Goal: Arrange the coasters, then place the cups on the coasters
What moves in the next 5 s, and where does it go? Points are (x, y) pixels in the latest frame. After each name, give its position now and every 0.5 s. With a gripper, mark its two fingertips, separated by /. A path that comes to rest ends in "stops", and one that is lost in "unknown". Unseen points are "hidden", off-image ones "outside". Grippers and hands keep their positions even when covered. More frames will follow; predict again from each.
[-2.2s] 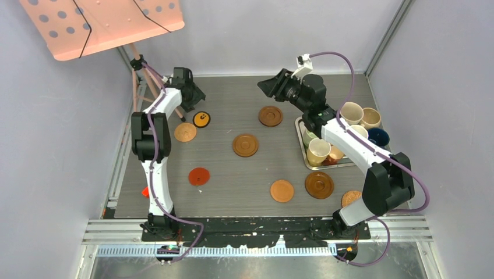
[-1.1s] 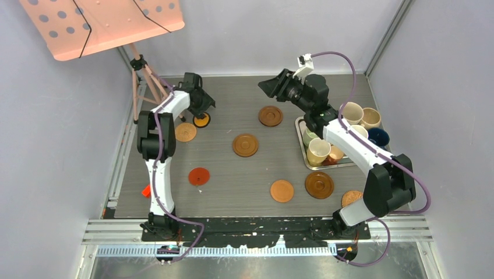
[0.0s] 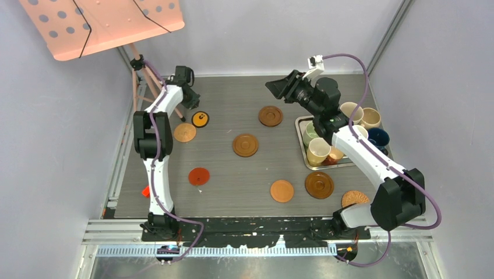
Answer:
pink music stand: (108, 39) (108, 39) (108, 39) (108, 39) (100, 40) (95, 42) stops
robot's left gripper: (195, 105)/(195, 105) (196, 109)/(196, 109) (203, 114)/(204, 113) (218, 126)/(218, 126) (190, 112)/(190, 112) (194, 116)/(195, 116) (192, 121)/(192, 120) (191, 128)/(192, 128) (189, 134)/(189, 133) (170, 131)/(170, 131) (161, 144)/(165, 140)
robot's right gripper: (267, 83)/(274, 84) (269, 83)/(275, 84) (275, 81)/(281, 82) (279, 85)/(284, 86) (280, 88)/(285, 89) (279, 88)/(285, 89) (279, 88)/(285, 89) (279, 88)/(284, 89) (279, 88)/(285, 89) (263, 100)/(267, 101) (206, 111)/(210, 111)

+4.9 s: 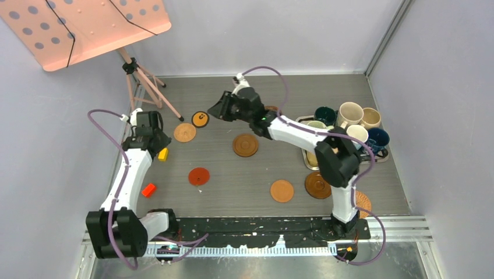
light wooden coaster: (185, 133) (185, 133) (185, 133) (186, 133) (195, 133) (223, 128) (241, 116) (245, 117) stops
robot's left gripper: (161, 144)/(165, 141) (167, 144)/(170, 140) (172, 137)/(174, 134) (177, 138)/(179, 135) (172, 132)/(175, 129) (178, 147)/(184, 143) (182, 162)/(200, 158) (179, 164)/(200, 160) (176, 163)/(198, 160) stops
robot's right gripper: (210, 111)/(214, 111) (194, 118)/(197, 119) (191, 125)/(194, 126) (190, 131)/(193, 132) (202, 131)/(204, 131) (232, 124)/(234, 124) (249, 114)/(252, 115) (254, 112)/(256, 112) (229, 103)/(232, 103) (193, 110)/(195, 111) (196, 117)/(199, 118)

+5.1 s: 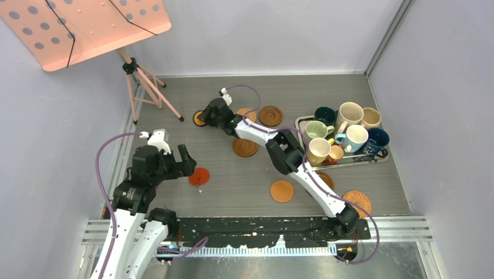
robot's left gripper: (172, 164)/(195, 162) (172, 164)/(195, 162) (172, 164)/(195, 162) (170, 166)/(193, 163) (169, 166)/(193, 163) (166, 165)/(190, 162) (166, 165)/(190, 162) (166, 165)/(190, 162) (174, 163)/(197, 158) (186, 129)/(203, 122) (188, 113)/(198, 106)
robot's right gripper: (198, 118)/(200, 119) (209, 119)/(210, 120) (217, 119)/(220, 120) (195, 112)/(198, 113) (187, 123)/(190, 124) (192, 121)/(196, 124) (208, 117)/(211, 120) (205, 96)/(209, 98) (214, 99)/(220, 103) (208, 104)/(215, 107) (207, 108)/(212, 110)

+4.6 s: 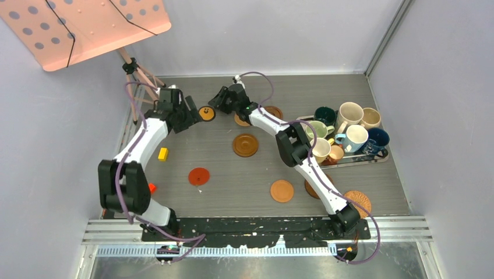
robot's left gripper: (187, 126)/(201, 118) (190, 113)/(199, 107) (195, 117)/(202, 112) (197, 119)/(203, 113) (201, 116)/(207, 110) (197, 105)/(203, 98) (199, 109)/(205, 102) (211, 113)/(217, 106) (211, 113)/(217, 106) (197, 103)/(203, 96) (198, 110)/(204, 103)
robot's right gripper: (208, 104)/(214, 107) (207, 108)/(212, 110) (209, 110)/(213, 112) (210, 111)/(214, 113) (214, 109)/(218, 111) (218, 107)/(223, 109) (232, 103)/(236, 105) (239, 86)/(244, 88) (243, 92)/(248, 94) stops

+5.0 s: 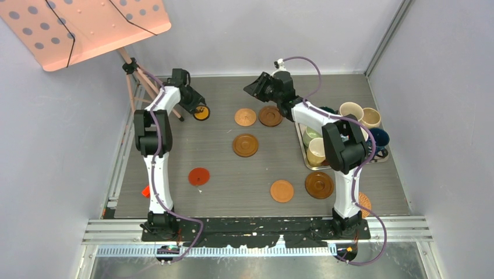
orange coaster with black rim: (201, 113) (201, 113) (201, 113) (201, 113) (201, 113) (201, 113) (200, 113) (198, 114) (196, 116) (193, 118) (192, 119)
robot's left gripper: (199, 110)/(205, 103) (208, 118)/(214, 112) (183, 134)/(190, 126) (185, 134)/(191, 126) (184, 131)/(189, 123) (182, 131)/(187, 123) (183, 130)/(188, 123) (184, 130)/(189, 122) (182, 130)/(186, 122) (178, 130)/(183, 123) (178, 128)/(183, 120)
robot's right gripper: (245, 89)/(249, 91) (238, 85)/(242, 88) (211, 92)/(216, 93) (211, 101)/(216, 104) (200, 108)/(206, 110) (206, 119)/(211, 120) (206, 104)/(212, 106) (205, 100)/(213, 105) (199, 108)/(205, 111) (196, 117)/(201, 118) (199, 114)/(205, 115)

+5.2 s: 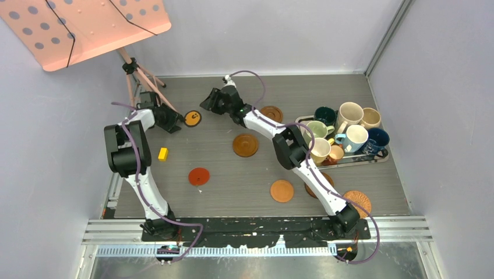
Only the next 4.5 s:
orange coaster with black rim: (192, 119) (194, 117) (196, 116) (200, 112) (207, 110) (207, 110) (207, 110) (205, 112) (204, 113) (200, 116)
robot's left gripper: (179, 126)/(184, 119) (186, 123)/(189, 116) (188, 121)/(192, 114) (194, 117)/(197, 110) (209, 118)/(213, 111) (202, 99)/(206, 93) (208, 112)/(213, 105) (203, 120)/(208, 113) (189, 122)/(195, 114) (186, 120)/(192, 112)
robot's right gripper: (201, 106)/(207, 108) (205, 105)/(211, 108) (205, 105)/(211, 107) (213, 102)/(219, 105) (216, 100)/(222, 103) (218, 101)/(223, 104) (221, 97)/(227, 100) (219, 88)/(225, 91) (207, 99)/(214, 103) (202, 110)/(206, 111)

